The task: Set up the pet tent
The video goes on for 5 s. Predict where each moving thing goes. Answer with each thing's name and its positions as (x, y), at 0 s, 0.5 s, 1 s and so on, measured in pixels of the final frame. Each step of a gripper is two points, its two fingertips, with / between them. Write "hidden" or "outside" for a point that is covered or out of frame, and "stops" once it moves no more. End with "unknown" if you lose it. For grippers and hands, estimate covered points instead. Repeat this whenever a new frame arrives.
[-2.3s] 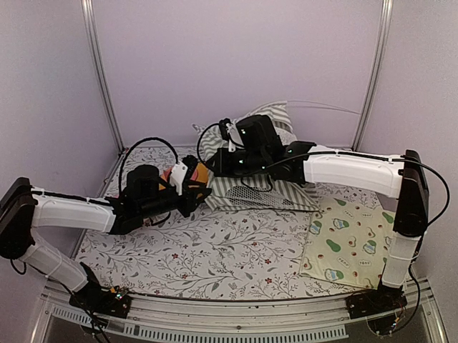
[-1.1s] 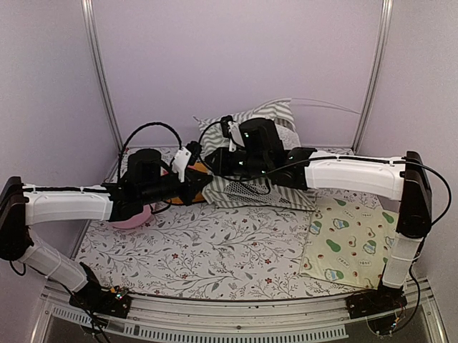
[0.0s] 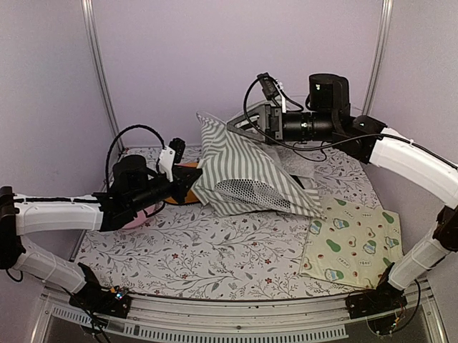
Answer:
green and white striped pet tent: (255, 169) (253, 174) (251, 174) (237, 173) (239, 179) (242, 186) (241, 195) (240, 201) (246, 200) (249, 199) (250, 197)
robot's left gripper: (200, 171)/(201, 171) (195, 174)/(195, 174) (193, 174)/(194, 175) (177, 172)/(177, 172) (171, 181)/(171, 181) (174, 181)/(175, 181) (178, 176)/(178, 177) (185, 186)/(185, 186) (200, 179)/(200, 179) (203, 181)/(203, 181) (200, 185)/(200, 185)
robot's right gripper: (229, 126)/(240, 131) (289, 104)/(305, 107) (281, 124)/(288, 123) (292, 126)/(293, 127) (284, 128)/(295, 134) (286, 93)/(297, 102) (170, 156)/(186, 157) (205, 125)/(220, 134) (223, 131)/(239, 140) (206, 164)/(222, 172) (229, 135)/(236, 143)

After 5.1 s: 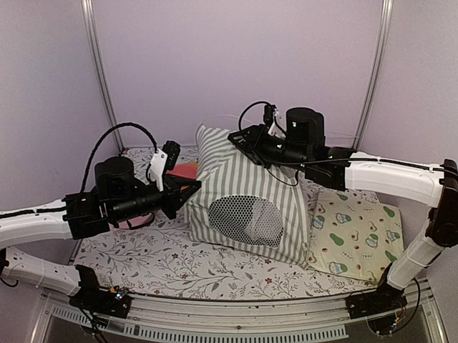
green and white striped pet tent: (250, 196) (248, 186) (249, 181) (248, 174) (247, 173) (245, 172) (242, 171) (239, 170) (236, 169) (231, 162) (228, 154)
yellow avocado print mat: (355, 234) (352, 225) (351, 223) (350, 222) (350, 221) (349, 220) (349, 219) (348, 218) (346, 217) (344, 211) (343, 207)
robot's left gripper: (200, 185)/(200, 185) (188, 196)/(198, 205) (184, 211)/(194, 218) (197, 208)/(197, 208) (195, 211)/(195, 211) (194, 212)/(194, 212) (195, 210)/(195, 210) (198, 212)/(198, 212) (196, 213)/(196, 213) (196, 217)/(199, 221) (193, 207)/(198, 210)
robot's right gripper: (231, 136)/(236, 141) (234, 134)/(235, 135) (234, 133)/(234, 133) (237, 130)/(237, 130) (238, 128)/(238, 129) (235, 132)/(236, 132) (233, 133)/(233, 133) (227, 134)/(228, 135) (223, 137)/(224, 137) (220, 142)/(221, 142) (221, 144)/(222, 144)

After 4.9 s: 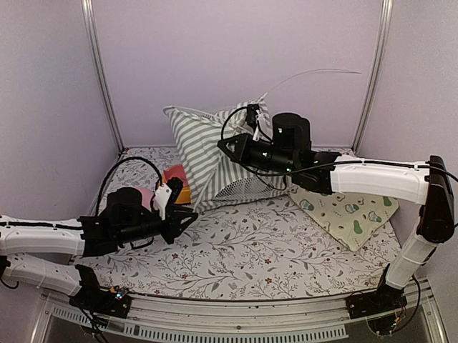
green and white striped pet tent: (228, 154) (228, 154) (228, 155) (228, 155) (235, 150) (242, 147) (242, 148) (242, 148) (243, 149) (244, 149) (246, 152)
robot's left gripper: (193, 212)/(197, 216) (195, 202)/(200, 205) (200, 203)/(202, 204) (203, 202)/(203, 202) (202, 191)/(205, 194) (194, 190)/(202, 195) (195, 183)/(204, 190) (202, 186)/(207, 191) (207, 188)/(208, 189) (208, 189)/(210, 191) (212, 194)/(212, 194)
robot's right gripper: (221, 143)/(221, 143) (221, 146)/(222, 147) (222, 147)/(222, 147) (223, 147)/(223, 148) (225, 143)/(225, 143) (218, 129)/(218, 129) (218, 130)/(218, 130) (218, 131)/(218, 131) (218, 131)/(219, 131) (219, 132)/(220, 132) (223, 133)/(224, 134)

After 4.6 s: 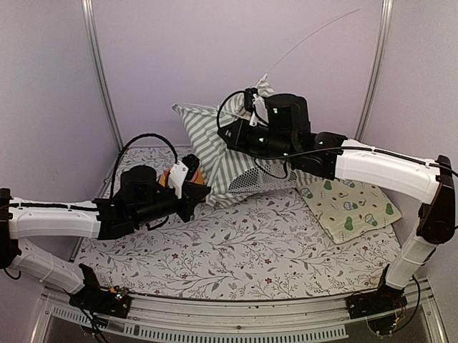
green and white striped pet tent: (244, 149) (244, 151) (236, 145) (231, 141) (226, 138) (206, 115) (212, 120) (209, 134) (204, 166) (203, 175) (203, 176)
robot's left gripper: (209, 190)/(210, 190) (210, 196)/(210, 196) (205, 193)/(205, 193) (198, 183)/(198, 183) (197, 181)/(197, 181) (190, 160)/(190, 160) (187, 154)/(187, 154) (188, 163)/(188, 163) (186, 177)/(191, 176) (185, 205)/(192, 209) (194, 228)/(204, 232)
robot's right gripper: (219, 132)/(220, 132) (225, 134)/(226, 134) (224, 130)/(225, 130) (206, 131)/(206, 131) (216, 125)/(217, 125) (193, 134)/(193, 134) (203, 126)/(203, 126) (192, 137)/(193, 137) (197, 169)/(198, 169) stops

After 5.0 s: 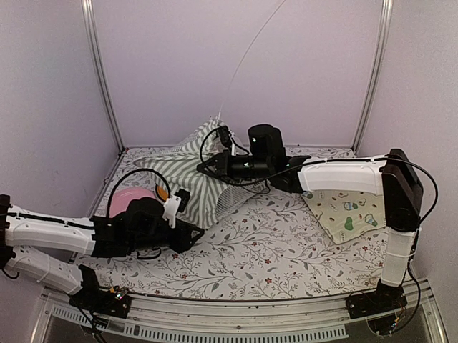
green and white striped pet tent: (203, 176) (201, 173) (198, 170) (196, 168) (197, 169) (199, 170) (199, 171) (200, 171) (201, 172) (203, 175) (205, 176)
robot's left gripper: (194, 228)/(204, 232) (205, 222)/(206, 223) (205, 217)/(205, 217) (200, 205)/(201, 205) (202, 208)/(203, 208) (203, 210)/(204, 210) (203, 210)/(204, 210) (204, 210)/(205, 210) (203, 207)/(203, 208) (197, 195)/(201, 197) (192, 231)/(197, 237)
robot's right gripper: (199, 169)/(199, 169) (202, 170)/(202, 170) (202, 170)/(215, 174) (205, 177)/(221, 175) (196, 184)/(208, 183) (195, 176)/(204, 176) (199, 177)/(199, 177) (200, 176)/(200, 176) (201, 175)/(201, 175) (203, 176)/(203, 176) (201, 171)/(201, 171)

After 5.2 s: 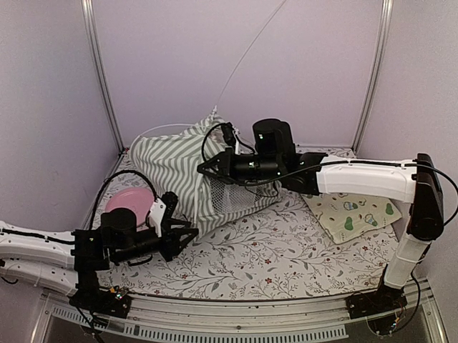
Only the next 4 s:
robot's left gripper: (191, 225)/(198, 232) (187, 213)/(197, 221) (186, 208)/(196, 216) (185, 211)/(195, 220) (189, 210)/(200, 221) (192, 208)/(199, 214) (195, 212)/(195, 212) (194, 214)/(194, 214) (190, 211)/(190, 211)
robot's right gripper: (200, 168)/(200, 169) (199, 165)/(199, 166) (197, 162)/(198, 162) (197, 159)/(197, 159) (196, 158)/(196, 158) (196, 158)/(196, 159) (197, 157)/(197, 157) (190, 156)/(191, 156) (193, 158)/(193, 158)

